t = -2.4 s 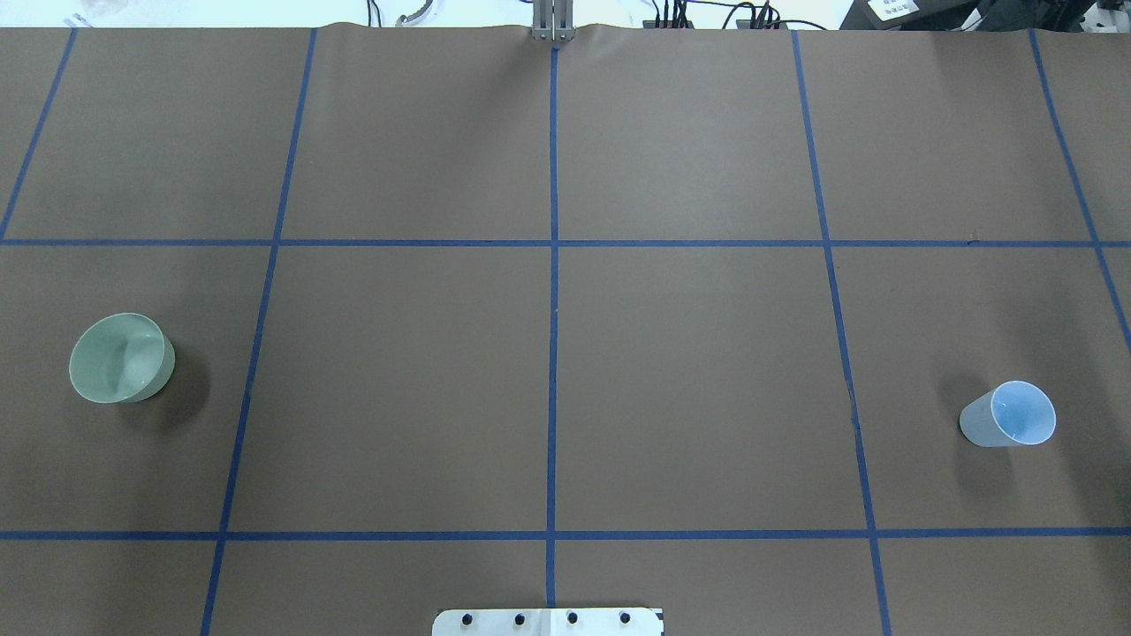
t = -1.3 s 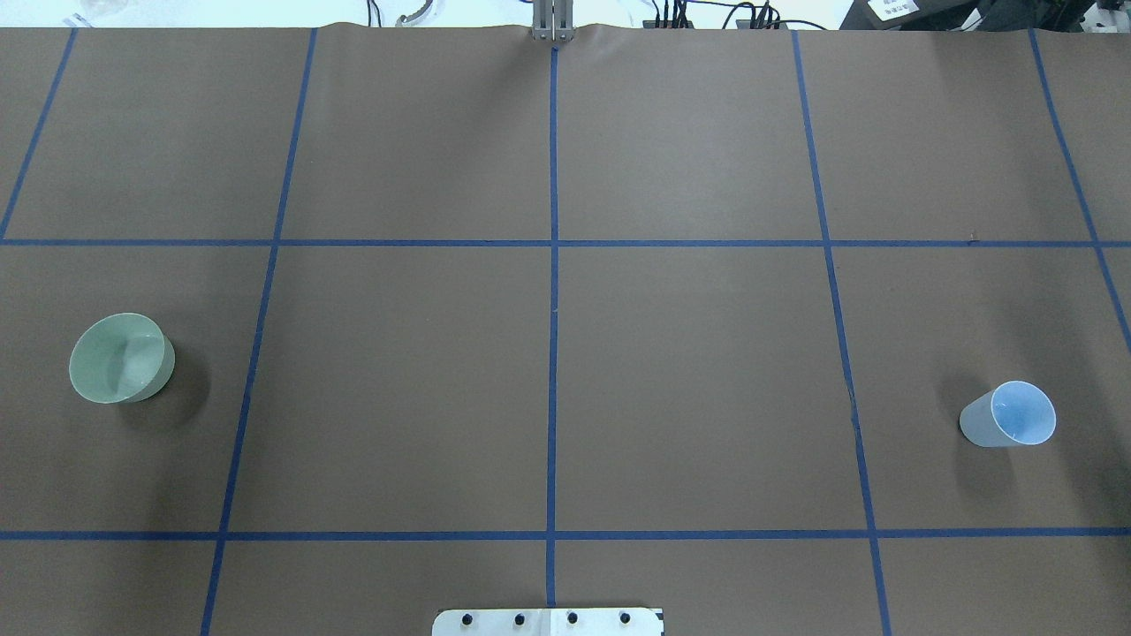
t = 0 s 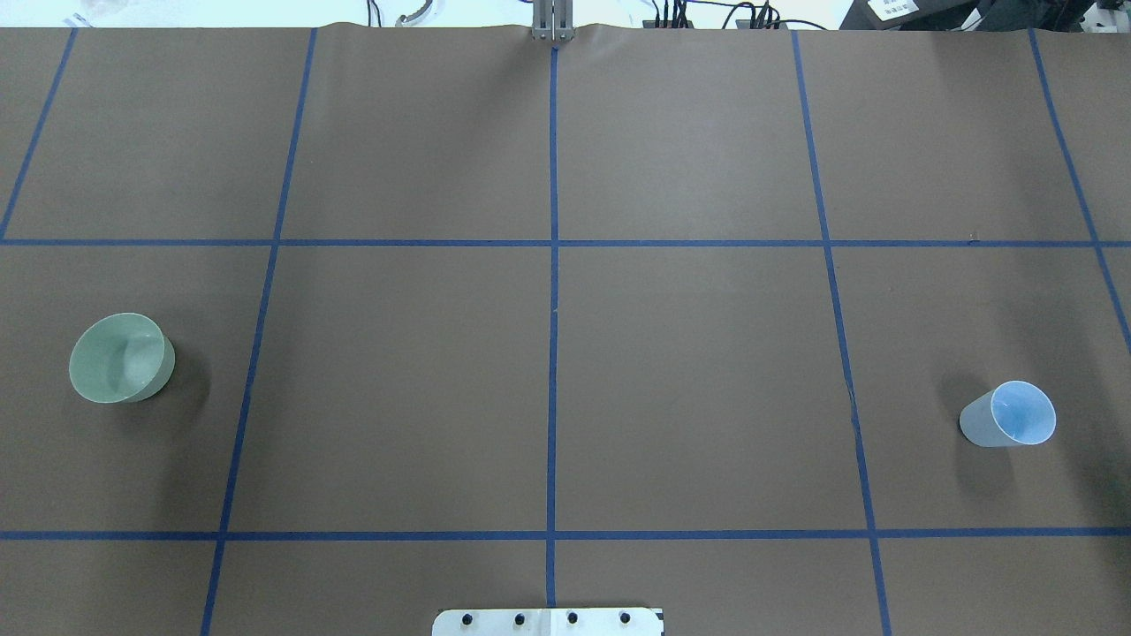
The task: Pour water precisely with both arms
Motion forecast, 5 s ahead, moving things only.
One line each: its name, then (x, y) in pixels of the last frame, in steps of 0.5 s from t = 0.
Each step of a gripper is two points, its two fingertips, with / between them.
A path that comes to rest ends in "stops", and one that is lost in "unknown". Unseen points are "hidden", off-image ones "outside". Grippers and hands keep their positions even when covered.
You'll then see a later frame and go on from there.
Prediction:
pale green bowl: (122, 359) (122, 359) (122, 359) (122, 359) (139, 367) (218, 335) (336, 314) (462, 327) (500, 329) (539, 332) (550, 332)
robot's left gripper: outside outside (16, 327)/(78, 339) (60, 351)/(102, 361) (100, 358)/(101, 358) (166, 332)/(167, 332) (295, 303)/(297, 303) (442, 327)/(443, 327) (509, 329)/(512, 329) (491, 320)/(535, 321) (397, 303)/(470, 312)

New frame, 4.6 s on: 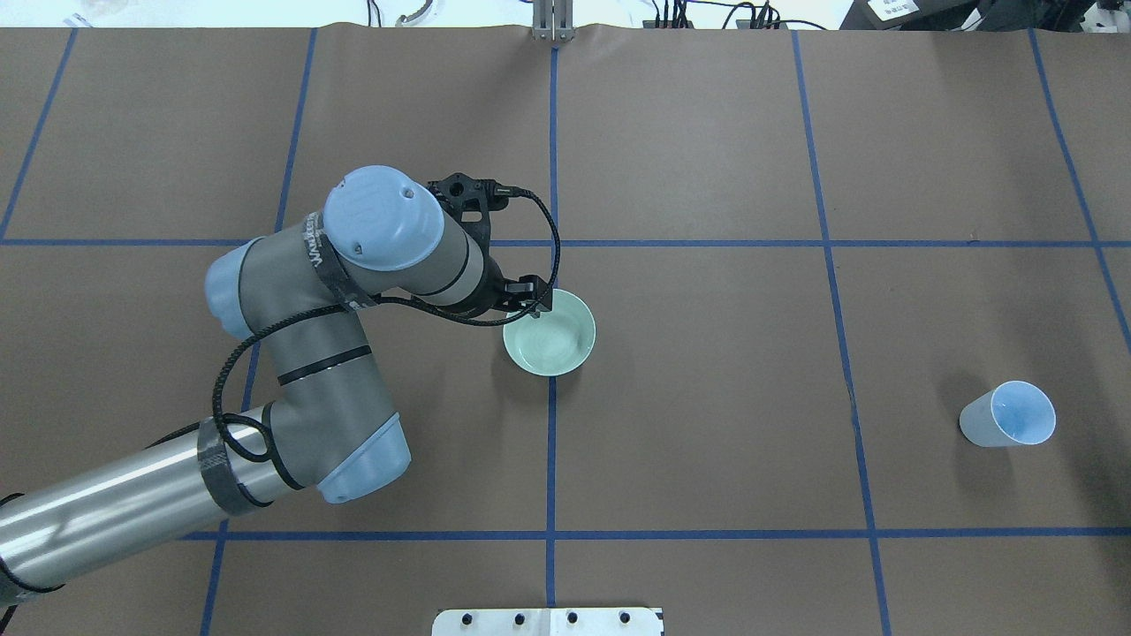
robot's left gripper: (475, 312)/(535, 313) (337, 296)/(410, 310) (76, 231)/(145, 265) outside outside stops
robot's right gripper: outside outside (1047, 291)/(1116, 298) (976, 349)/(1052, 367) (963, 380)/(1043, 405) (974, 397)/(1055, 429) (960, 416)/(1039, 452) (966, 420)/(1042, 456) (958, 419)/(1031, 454) (969, 412)/(1042, 448) (983, 392)/(1055, 429)

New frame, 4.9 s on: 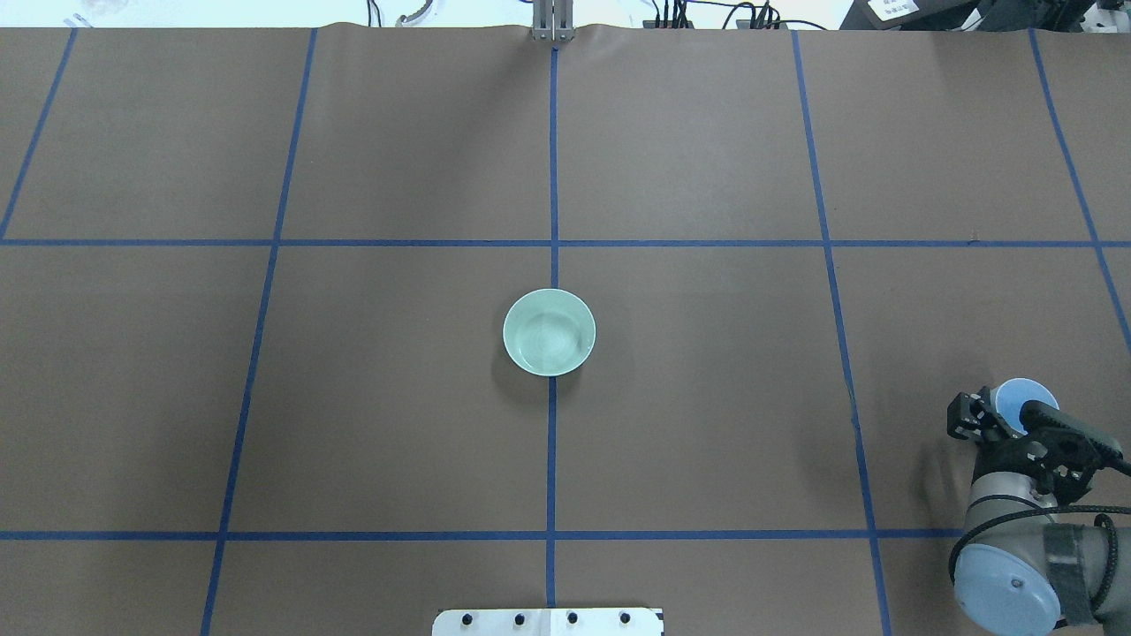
light blue cup: (1011, 412) (1012, 402) (1032, 360) (1012, 312) (943, 260) (875, 247) (805, 258) (746, 279) (689, 304) (640, 325) (608, 334)
robot's right gripper: (983, 394)/(1055, 431) (980, 385)/(1039, 417) (1006, 351)/(1058, 380) (984, 288)/(1039, 315) (907, 249)/(964, 262) (837, 253)/(893, 245) (772, 272)/(820, 247) (706, 296)/(744, 260) (654, 321)/(689, 283) (622, 339)/(657, 301) (591, 350)/(627, 313)

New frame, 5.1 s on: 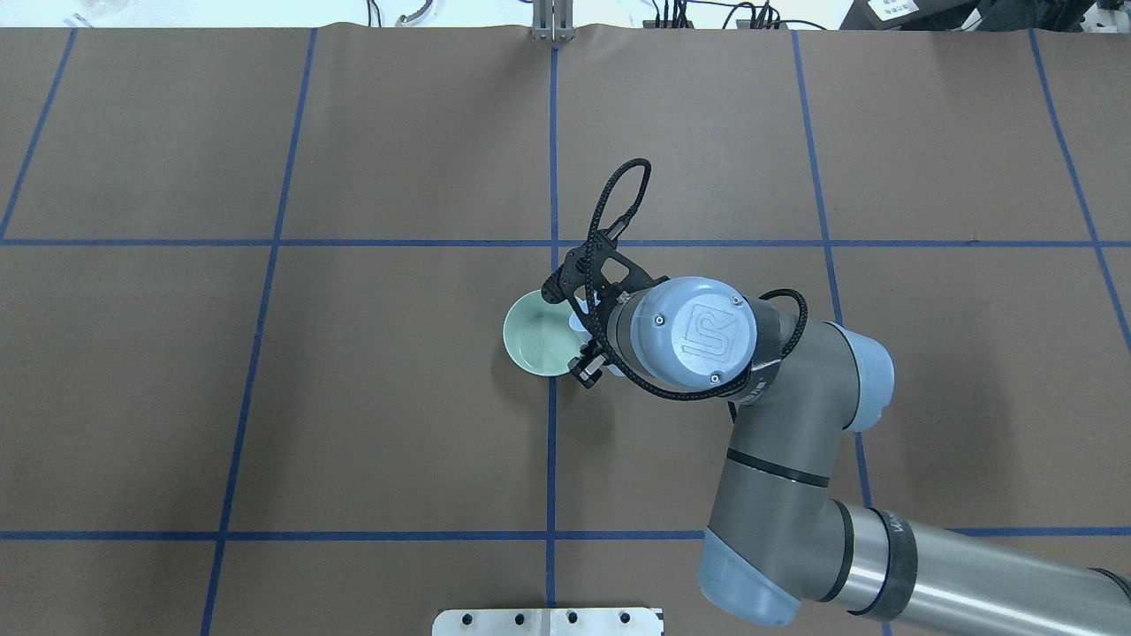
light blue cup: (604, 336) (592, 343) hidden (585, 355) (583, 357) (581, 356) (582, 345) (592, 276) (598, 263) (604, 260) (640, 246)
robot's right gripper: (587, 351)/(624, 314) (575, 362)/(613, 327) (579, 370)/(618, 335) (571, 372)/(609, 337) (570, 377)/(608, 342) (571, 380)/(609, 345) (568, 362)/(607, 327) (565, 285)/(611, 259) (570, 274)/(617, 249) (577, 271)/(623, 246) (610, 258)/(658, 233)

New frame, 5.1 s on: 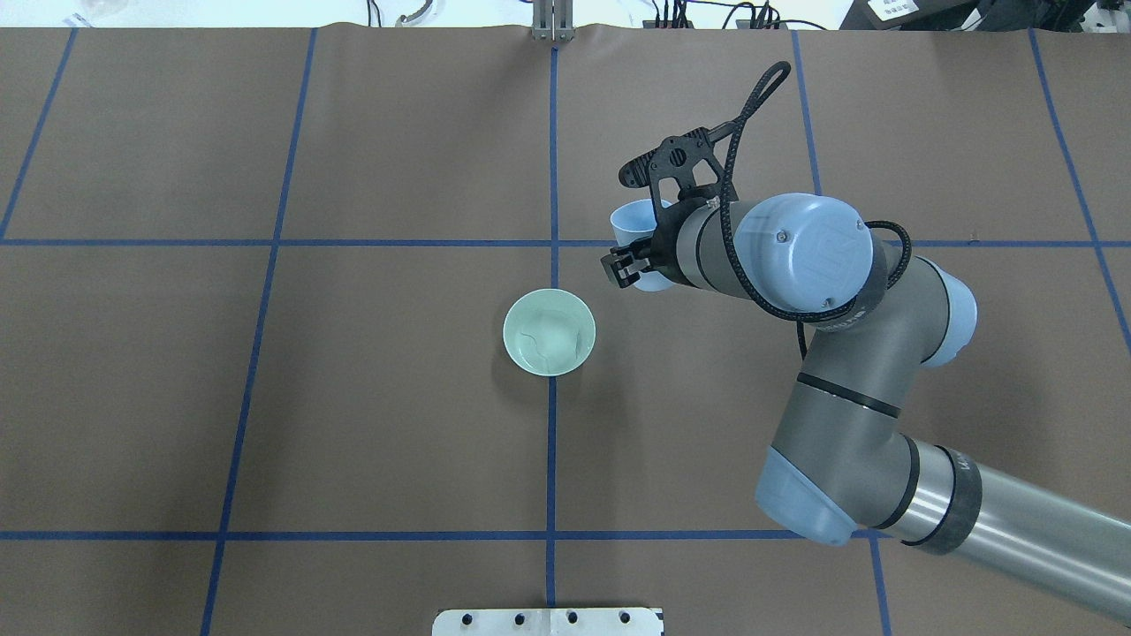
light blue cup: (645, 244) (731, 227) (829, 223) (929, 227) (964, 238) (961, 265) stops
robot's left gripper: outside outside outside outside outside outside outside outside outside outside outside/(12, 170)
robot's right gripper: (618, 254)/(665, 230) (693, 226)/(743, 208) (811, 235)/(856, 221) (894, 231)/(942, 220) (930, 242)/(977, 232) (932, 247)/(995, 235) (930, 236)/(995, 224) (962, 196)/(1025, 186) (1017, 169)/(1077, 160) (1121, 188)/outside outside

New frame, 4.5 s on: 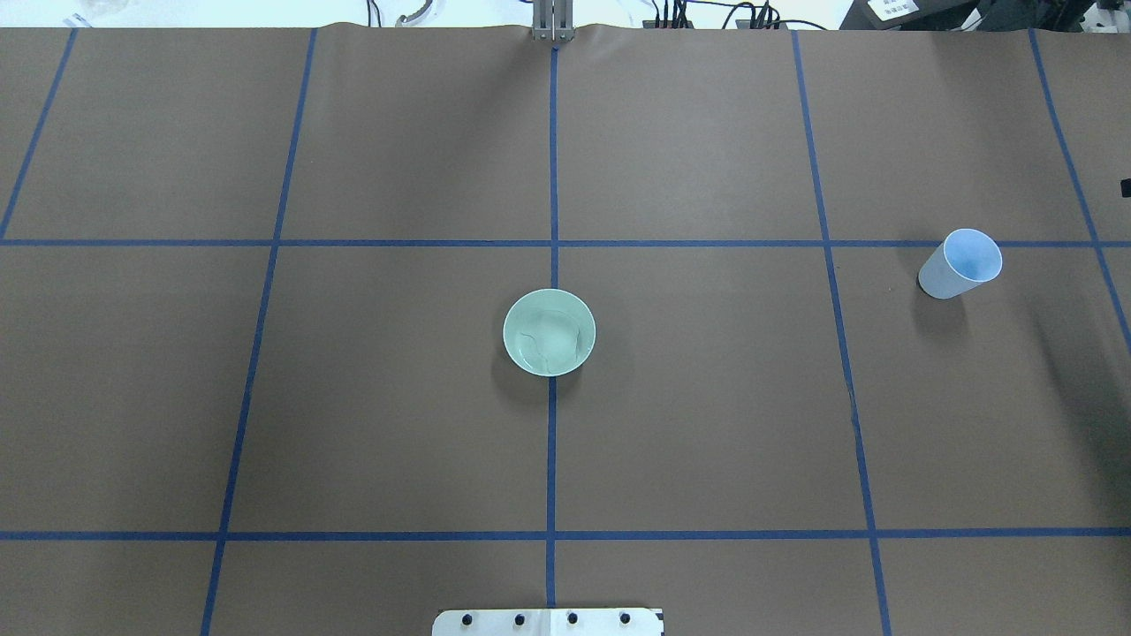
pale green bowl: (550, 332) (550, 332) (550, 332) (550, 332) (550, 332) (550, 332) (550, 332) (563, 331) (538, 312) (447, 305) (296, 305)
robot's left gripper: outside outside/(13, 170) (144, 186)/(222, 191) (337, 280)/(410, 287) (437, 331)/(506, 328) (470, 339)/(530, 335) (496, 346)/(523, 344) (523, 336)/(524, 336) (514, 310)/(516, 310) (409, 303)/(411, 303) (251, 291)/(253, 292)
robot's right gripper: (1121, 188)/outside outside outside outside outside outside outside outside outside stops

